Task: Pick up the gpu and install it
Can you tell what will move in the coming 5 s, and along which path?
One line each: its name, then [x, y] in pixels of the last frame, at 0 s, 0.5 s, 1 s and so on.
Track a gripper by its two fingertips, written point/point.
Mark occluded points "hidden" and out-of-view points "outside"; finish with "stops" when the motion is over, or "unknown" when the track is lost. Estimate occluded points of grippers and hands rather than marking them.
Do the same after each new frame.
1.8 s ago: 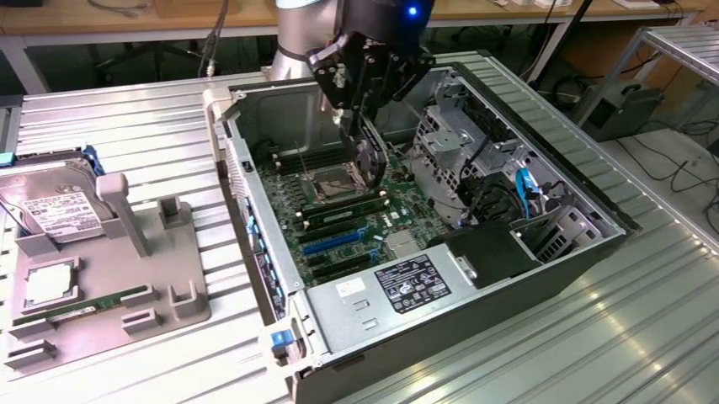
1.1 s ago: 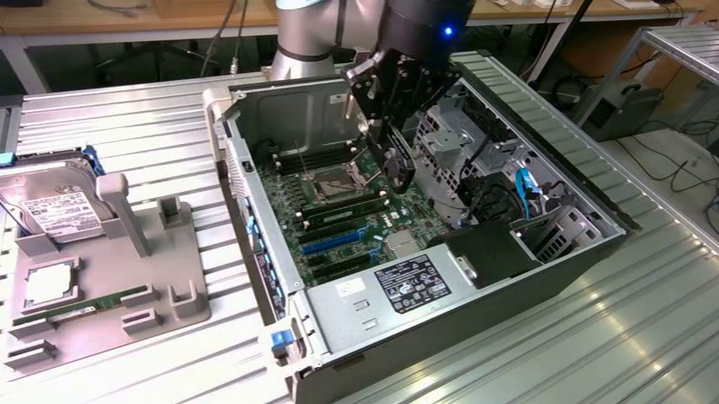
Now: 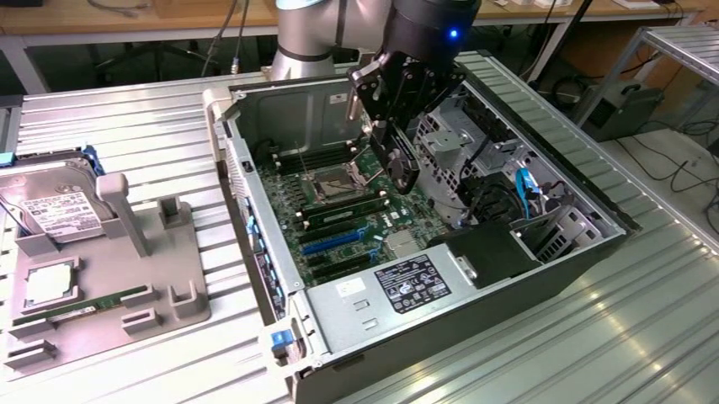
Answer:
graphics card: [388, 141] [388, 141] [386, 141] [383, 141] [380, 141] [378, 140] [376, 140] [374, 140] stops

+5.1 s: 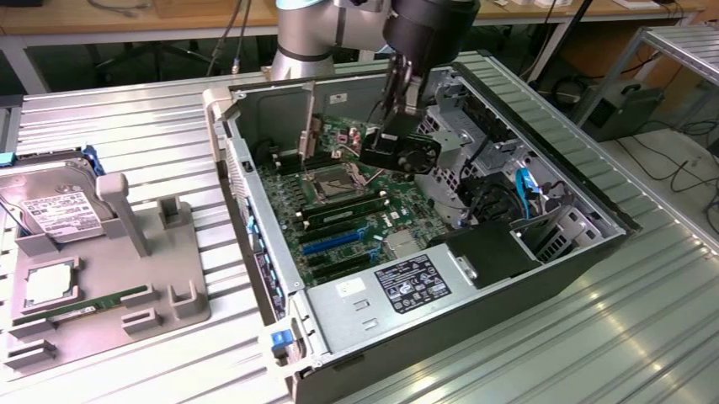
graphics card: [370, 144] [369, 146] [369, 150] [370, 155] [371, 163] [363, 178] [349, 195] [341, 207] [337, 214] [336, 216] [334, 219]
gripper: [383, 139]/[383, 148] [383, 139]/[384, 149] [382, 141]/[385, 150] [383, 145]/[387, 155] [385, 153]/[389, 163] [383, 159]/[387, 168] [360, 184]/[364, 194] [353, 200]/[358, 210] [346, 210]/[351, 220] stops

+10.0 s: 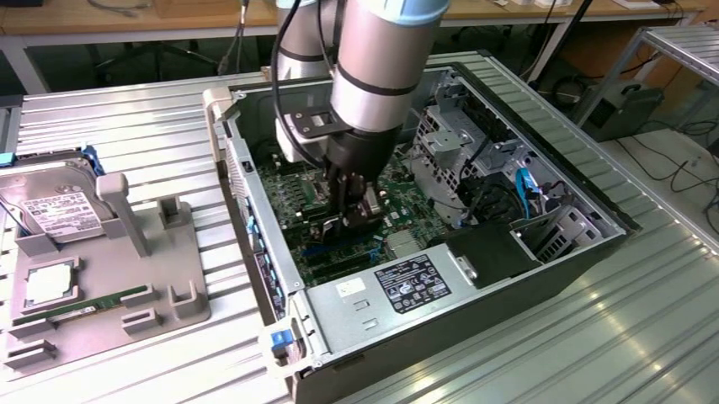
gripper: [336, 215]/[344, 232] [339, 204]/[346, 218] [342, 209]/[343, 211] [342, 210]/[342, 210] [342, 210]/[342, 210] [342, 210]/[342, 210] [341, 210]/[341, 210] [336, 208]/[336, 208] [333, 212]/[333, 212] [332, 216]/[332, 217] [331, 220]/[331, 220]

